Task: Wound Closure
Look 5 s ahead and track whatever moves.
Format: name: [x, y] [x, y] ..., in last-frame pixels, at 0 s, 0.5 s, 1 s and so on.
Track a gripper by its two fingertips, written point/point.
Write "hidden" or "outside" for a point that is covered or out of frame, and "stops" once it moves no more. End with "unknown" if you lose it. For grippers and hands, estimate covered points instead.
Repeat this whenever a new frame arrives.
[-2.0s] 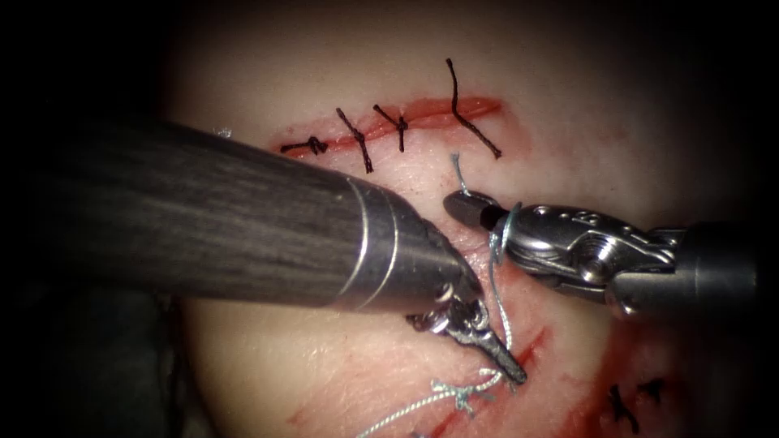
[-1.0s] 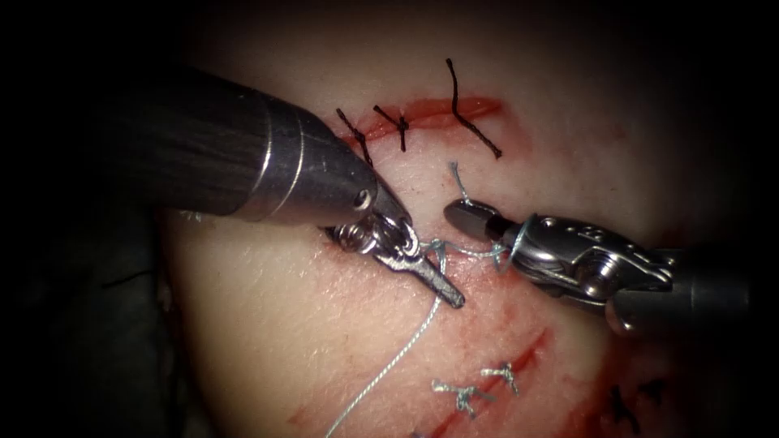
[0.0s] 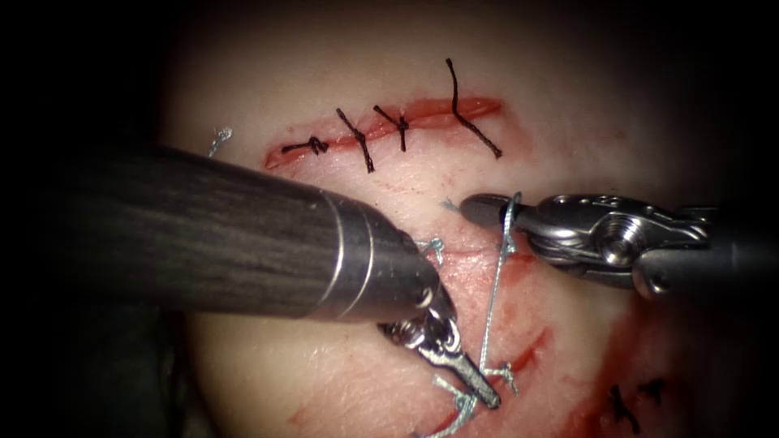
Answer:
light blue suture thread: [489, 331] [453, 293] [408, 231] [384, 162] [364, 112] [366, 99] [380, 103] stops
short light blue suture tail: [476, 218] [494, 203] [516, 205] [527, 255] [519, 255] [512, 244] [515, 246] [519, 257] [523, 270] [526, 282] [514, 307]
left gripper: [498, 403]/[492, 408] [467, 346]/[461, 351] [426, 240]/[420, 246] [409, 97]/[404, 103] outside outside [414, 18]/[409, 24] [410, 13]/[405, 19] [406, 7]/[401, 13] [401, 1]/[396, 7] [408, 0]/[403, 4]
right gripper: [460, 207]/[466, 198] [483, 194]/[491, 185] [511, 198]/[518, 191] [519, 253]/[524, 245] [501, 318]/[507, 307] [497, 321]/[510, 297] [514, 279]/[537, 234] [519, 279]/[539, 240] [520, 289]/[533, 263] [522, 300]/[528, 286] [509, 340]/[515, 329]

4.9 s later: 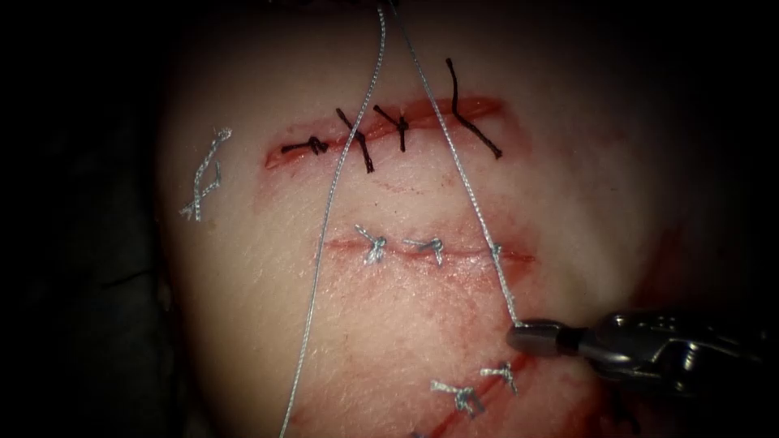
light blue suture thread: [369, 95] [416, 109] [426, 109] [426, 109] [426, 111] [427, 118] [422, 148] [416, 185] stops
short light blue suture tail: [512, 305] [519, 311] [515, 311] [509, 320] [509, 327] [516, 336] [525, 322] [534, 302] stops
left gripper: [398, 0]/[393, 4] [449, 0]/[444, 5] outside outside outside outside outside [522, 73]/[516, 80] [538, 69]/[532, 76] [555, 65]/[549, 71] [566, 66]/[559, 73]
right gripper: [506, 338]/[512, 327] [517, 348]/[523, 337] [509, 348]/[515, 337] [502, 356]/[507, 346] [501, 364]/[507, 354] [507, 376]/[514, 365] [517, 328]/[528, 300] [528, 264]/[543, 217] [495, 253]/[514, 208] [462, 242]/[486, 199] [435, 231]/[462, 190]

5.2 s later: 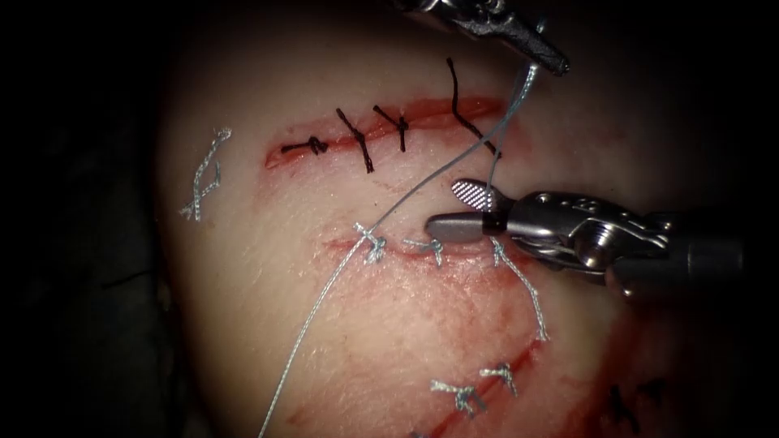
light blue suture thread: [419, 189] [419, 186] [419, 187] [419, 186] [419, 189] [419, 190] [419, 190] [401, 203] [372, 225] [358, 208] [285, 189]
short light blue suture tail: [536, 302] [536, 302] [539, 297] [538, 296] [541, 292] stops
left gripper: [568, 68]/[562, 75] [578, 60]/[572, 67] [581, 63]/[575, 71] [589, 46]/[583, 54] [598, 49]/[592, 56] [611, 45]/[605, 52] [611, 46]/[605, 54] [581, 35]/[575, 43] [531, 17]/[525, 24] [388, 120]/[388, 150] [285, 87]/[281, 111]
right gripper: [426, 227]/[453, 186] [414, 227]/[442, 189] [426, 211]/[431, 201] [435, 201]/[469, 161] [418, 216]/[454, 175] [407, 227]/[443, 184] [404, 224]/[442, 180] [432, 202]/[459, 170] [482, 169]/[489, 158] [580, 172]/[597, 147] [585, 189]/[610, 151]

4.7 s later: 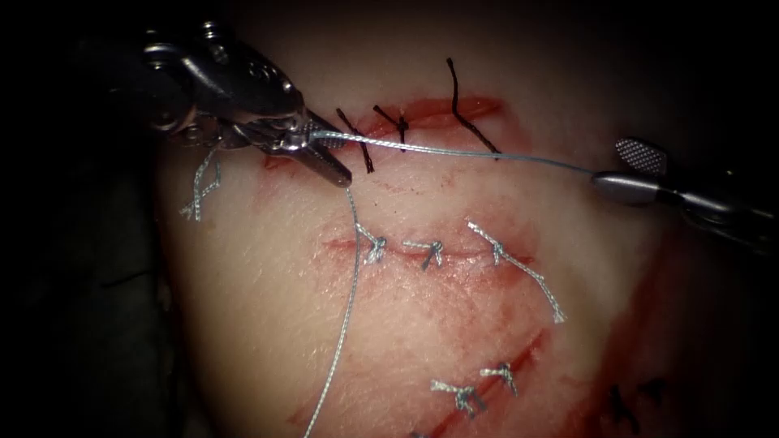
light blue suture thread: [352, 200] [241, 183] stops
short light blue suture tail: [543, 288] [543, 288] [543, 288] hidden hidden [545, 287] [541, 258] [532, 199] [536, 184] [533, 195] [534, 198]
left gripper: [346, 139]/[349, 184] [245, 52]/[236, 62] [365, 90]/[361, 146] [505, 176]/[486, 249] [580, 263]/[547, 317] [552, 287]/[536, 307] [549, 266]/[543, 274] [549, 203]/[545, 212] [556, 186]/[553, 196] [554, 198]/[549, 208] [556, 201]/[551, 211]
right gripper: [592, 183]/[616, 145] [581, 193]/[606, 155] [586, 195]/[610, 155] [606, 185]/[631, 145] [627, 175]/[651, 137] [626, 179]/[650, 140] [623, 183]/[647, 144] [612, 203]/[636, 164] [534, 249]/[560, 218] [484, 238]/[508, 211] [454, 223]/[478, 204]

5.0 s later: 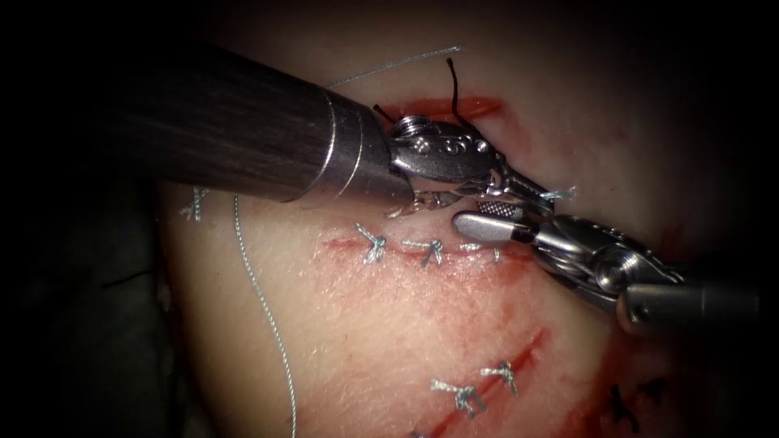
short light blue suture tail: [534, 198] [533, 196] [531, 193] [529, 191] [528, 190] [527, 189] [507, 163] [486, 137] [427, 131] [359, 130] [318, 130]
left gripper: [556, 201]/[551, 211] [554, 199]/[550, 208] [552, 197]/[548, 206] [550, 195]/[547, 204] [549, 194]/[545, 204] [548, 193]/[544, 203] [528, 166]/[525, 176] [508, 139]/[505, 149] [416, 128]/[422, 170] [307, 121]/[322, 203] [241, 117]/[262, 223]
right gripper: [454, 223]/[478, 204] [449, 215]/[467, 200] [444, 206]/[456, 195] [439, 198]/[446, 190] [433, 207]/[452, 192] [427, 215]/[458, 193] [456, 201]/[487, 174] [485, 187]/[516, 154] [514, 181]/[545, 147] [544, 178]/[573, 144] [562, 176]/[590, 142]

